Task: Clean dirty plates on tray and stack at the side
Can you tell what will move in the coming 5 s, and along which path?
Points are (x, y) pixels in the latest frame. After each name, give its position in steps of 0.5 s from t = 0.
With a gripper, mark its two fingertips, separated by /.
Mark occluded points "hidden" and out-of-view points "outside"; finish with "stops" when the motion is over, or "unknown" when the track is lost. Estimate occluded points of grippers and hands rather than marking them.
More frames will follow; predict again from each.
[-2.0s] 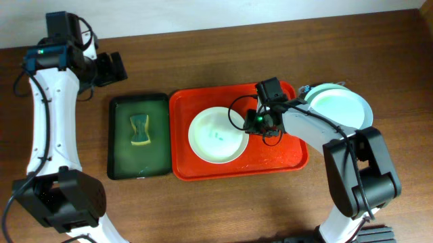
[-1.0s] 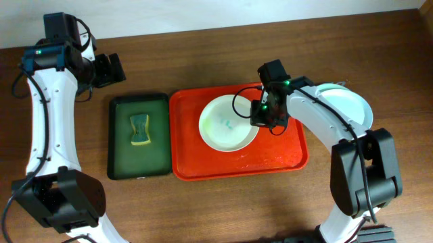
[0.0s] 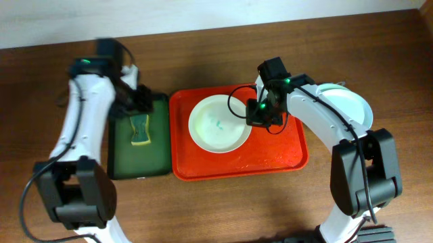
white plate: (220, 124) (219, 125) (215, 131) (215, 131) (210, 138) (205, 140) stops
green and yellow sponge: (140, 130) (140, 130) (140, 130) (140, 130) (140, 129) (140, 126) (167, 127) (201, 138) (197, 143) (150, 130) (142, 129)
robot's left gripper: (130, 114)/(152, 110) (133, 132)/(152, 130) (133, 132)/(151, 130) (133, 127)/(148, 125) (134, 130)/(146, 129) (134, 113)/(134, 113) (178, 121)/(178, 121) (197, 132)/(197, 132) (203, 141)/(203, 141) (139, 120)/(139, 120) (130, 132)/(153, 129)
robot's right gripper: (249, 123)/(249, 123) (249, 123)/(249, 123) (243, 128)/(243, 128) (244, 131)/(244, 131) (239, 135)/(239, 135) (227, 138)/(235, 139) (232, 137)/(233, 137) stops

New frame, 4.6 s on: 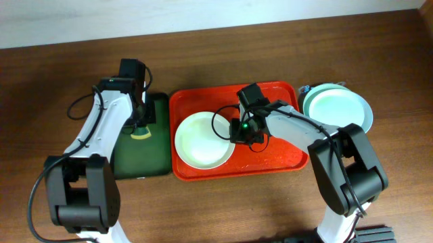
white plate: (205, 140) (205, 140) (206, 140) (185, 133) (159, 124) (132, 115) (149, 113) (228, 97) (316, 105) (339, 114) (332, 109)
robot's left gripper: (140, 122)/(140, 122) (127, 122)/(152, 119) (82, 94)/(118, 83) stops
robot's right gripper: (232, 140)/(234, 140) (233, 140)/(233, 140) (233, 140)/(233, 140) (244, 120)/(244, 120) (201, 114)/(201, 114) (162, 107)/(163, 107) (168, 102)/(168, 102) (240, 85)/(240, 85) (378, 123)/(378, 123) (362, 129)/(387, 149) (314, 122)/(343, 131)

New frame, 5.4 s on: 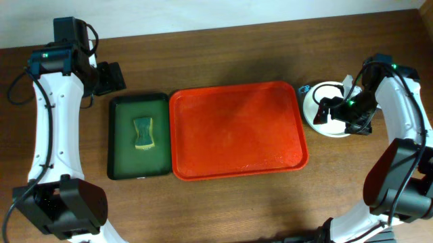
robot's left gripper: (83, 94)/(118, 84) (83, 94)/(118, 84) (83, 94)/(118, 84) (83, 94)/(118, 84) (83, 94)/(119, 84) (84, 94)/(119, 84) (84, 94)/(119, 84) (58, 85)/(108, 74) (47, 113)/(97, 104) (31, 168)/(84, 165) (87, 157)/(125, 150)
robot's right gripper: (314, 122)/(343, 130) (327, 114)/(369, 113) (365, 161)/(429, 152) (339, 143)/(397, 133) (295, 140)/(332, 132) (294, 144)/(329, 136) stops

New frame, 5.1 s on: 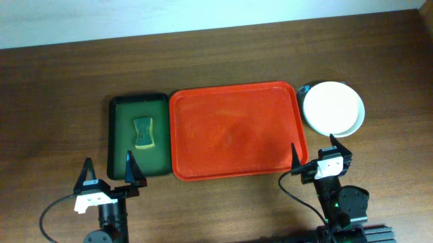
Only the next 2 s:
robot's left gripper: (89, 158)/(126, 151) (103, 163)/(141, 160) stops

